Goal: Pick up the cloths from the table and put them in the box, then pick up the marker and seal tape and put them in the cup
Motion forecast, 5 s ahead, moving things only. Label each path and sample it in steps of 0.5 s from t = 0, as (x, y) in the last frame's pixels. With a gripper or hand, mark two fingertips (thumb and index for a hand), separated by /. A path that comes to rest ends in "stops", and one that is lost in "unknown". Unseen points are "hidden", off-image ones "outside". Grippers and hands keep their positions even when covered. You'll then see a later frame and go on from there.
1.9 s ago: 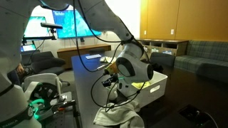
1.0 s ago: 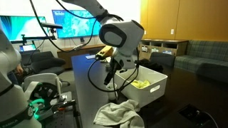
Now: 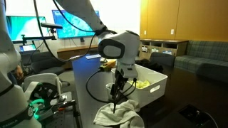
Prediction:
white towel: (120, 116) (120, 116) (120, 116) (120, 116) (120, 116) (120, 116) (121, 116) (124, 117) (127, 117) (139, 108) (154, 93)
gripper: (114, 99)/(121, 90) (115, 113)/(124, 103) (120, 121)/(128, 112) (127, 124)/(135, 115) (126, 127)/(132, 116) outside/(129, 117) outside/(127, 119) (127, 126)/(128, 122) (136, 112)/(136, 111) (144, 95)/(144, 94) (151, 77)/(151, 76)

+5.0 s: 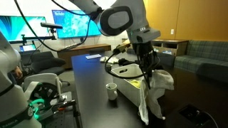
white towel: (154, 93) (143, 82) (132, 70) (130, 54) (134, 47) (140, 52) (140, 73) (140, 82) (140, 82) (140, 82) hidden
human hand on the right: (22, 74)/(20, 78) (23, 73)/(21, 77) (24, 72)/(23, 76) (25, 72)/(24, 75) (25, 71)/(24, 74) (25, 70)/(24, 73) (25, 71)/(24, 74) (24, 73)/(22, 76) (21, 74)/(19, 78) (20, 74)/(18, 78) (19, 74)/(17, 78)
human hand on the left: outside outside outside (6, 13)/(8, 15) (19, 20)/(23, 24) (23, 28)/(27, 31) (18, 27)/(21, 29) outside outside outside outside
gripper: (151, 77)/(151, 76) (139, 64)/(139, 63) (132, 49)/(132, 48) (129, 33)/(129, 33) (134, 27)/(134, 27) (140, 35)/(140, 34) (141, 41)/(140, 40) (139, 51)/(135, 48) (134, 73)/(130, 68) (133, 96)/(128, 88) (143, 110)/(132, 102)

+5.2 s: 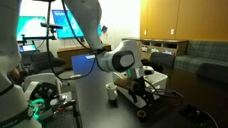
dark red tape roll: (142, 115) (142, 115) (142, 115) (142, 115) (142, 115) (142, 115) (142, 115) (141, 115) (140, 114) (138, 110) (130, 100)
gripper: (149, 109)/(136, 103) (152, 110)/(138, 104) (147, 115)/(134, 108) (148, 117)/(136, 109) (148, 118)/(135, 110) (147, 119)/(134, 111) (147, 119)/(134, 111) (145, 118)/(136, 112) (144, 118)/(137, 114) (142, 115)/(136, 111) (134, 104)/(128, 100)

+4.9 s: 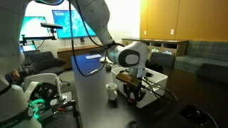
dark red tape roll: (132, 102) (121, 92) (114, 85) (106, 79) (105, 79) (106, 81) (107, 82) (108, 83) (109, 82) stops
gripper: (136, 105)/(129, 102) (124, 95)/(118, 92) (116, 87)/(112, 84) (107, 81)/(104, 79) (107, 80)/(104, 78) (108, 82)/(106, 80) (108, 85)/(107, 82) (109, 85)/(108, 82) (110, 85)/(109, 81) stops

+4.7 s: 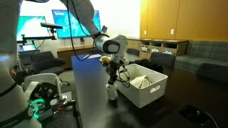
dark red tape roll: (111, 82) (110, 84) (110, 84) (110, 85) (110, 84) (111, 84) (111, 84) (111, 86) (111, 87) stops

